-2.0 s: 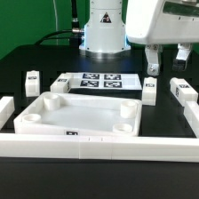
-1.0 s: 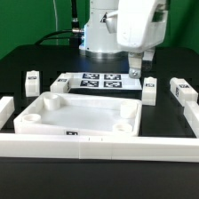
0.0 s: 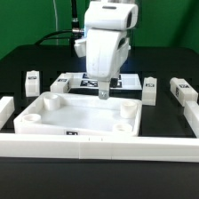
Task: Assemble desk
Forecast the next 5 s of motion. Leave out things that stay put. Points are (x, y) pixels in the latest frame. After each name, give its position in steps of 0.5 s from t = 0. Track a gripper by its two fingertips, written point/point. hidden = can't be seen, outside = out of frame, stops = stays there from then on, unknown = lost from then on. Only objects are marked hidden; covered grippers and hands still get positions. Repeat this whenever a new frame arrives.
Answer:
white square tabletop: (81, 116) (81, 116) (81, 116) (80, 115) (78, 115) (83, 117) (94, 118) (103, 118) (123, 118) (131, 118) (131, 119)
gripper: (104, 98)/(111, 89) (104, 106)/(110, 95) (108, 114)/(113, 102) (110, 110)/(112, 105) (110, 108)/(111, 107) (112, 108)/(112, 107) (119, 108)/(118, 107) (127, 108)/(127, 107) (144, 108)/(144, 106) (151, 108)/(150, 106) (152, 113)/(149, 101)

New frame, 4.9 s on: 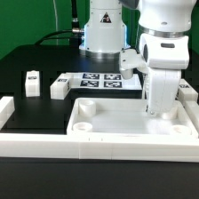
gripper: (152, 113)/(149, 102) (154, 109)/(150, 93) (169, 86)/(171, 74) (169, 85)/(175, 75) (169, 84)/(190, 78) (171, 81)/(197, 79) (174, 82)/outside (169, 81)/(197, 79) (173, 85)/outside (169, 85)/(196, 83) (176, 92)/outside

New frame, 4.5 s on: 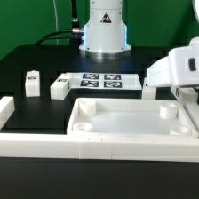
white table leg with tags: (184, 91) (184, 91) (184, 91) (184, 91) (183, 75) (182, 64) (183, 60) (184, 52) (186, 55) (191, 62) (193, 71)
gripper: (169, 85)/(196, 83) (176, 92)/outside (177, 97)/outside (184, 96)/(196, 95) (185, 92)/(197, 90) (178, 60)/(191, 58) (184, 63)/(197, 61) (186, 45)/outside (189, 47)/outside (190, 43)/outside (191, 53)/outside

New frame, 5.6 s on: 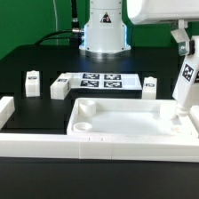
white table leg with tags: (192, 76) (192, 80) (191, 86) (190, 91) (189, 95) (189, 99) (190, 99) (189, 97) stops
gripper: (192, 54)/outside (191, 56)/outside (190, 62)/outside (189, 69)/outside (187, 72)/outside (187, 77)/outside (188, 77)/outside (179, 78)/outside (179, 73)/outside (179, 65)/outside (184, 69)/outside

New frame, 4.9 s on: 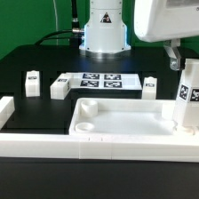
white square tabletop: (133, 120) (133, 120) (135, 119) (137, 119) stops
gripper: (183, 68)/outside (180, 73)/outside (187, 75)/outside (187, 75)/outside (184, 75)/outside (183, 74)/outside (183, 73)/outside (179, 74)/outside (178, 76)/outside (183, 78)/outside (185, 79)/outside

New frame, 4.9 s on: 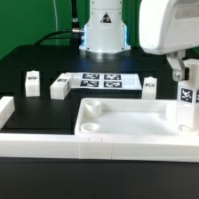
gripper: (185, 79)/outside (193, 77)/outside (190, 77)/outside (185, 77)/outside (183, 76)/outside (180, 76)/outside (173, 77)/outside (179, 78)/outside (184, 80)/outside (183, 81)/outside (190, 80)/outside

